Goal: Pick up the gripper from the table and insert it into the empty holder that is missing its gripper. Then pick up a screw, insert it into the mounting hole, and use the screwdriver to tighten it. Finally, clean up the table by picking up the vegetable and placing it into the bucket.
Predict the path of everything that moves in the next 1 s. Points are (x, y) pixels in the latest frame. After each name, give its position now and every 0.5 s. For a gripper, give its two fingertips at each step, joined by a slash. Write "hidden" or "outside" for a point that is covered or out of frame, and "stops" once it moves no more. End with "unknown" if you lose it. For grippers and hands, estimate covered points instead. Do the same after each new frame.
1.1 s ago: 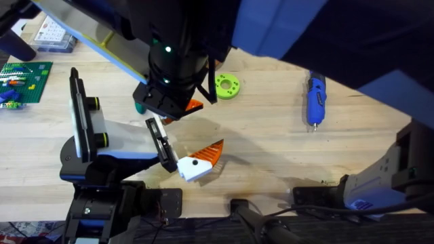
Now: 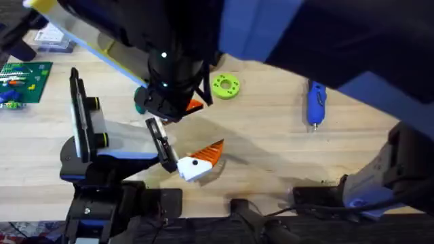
right gripper: (170, 119)/(172, 105) (167, 126)/(178, 98) (167, 127)/(180, 96)

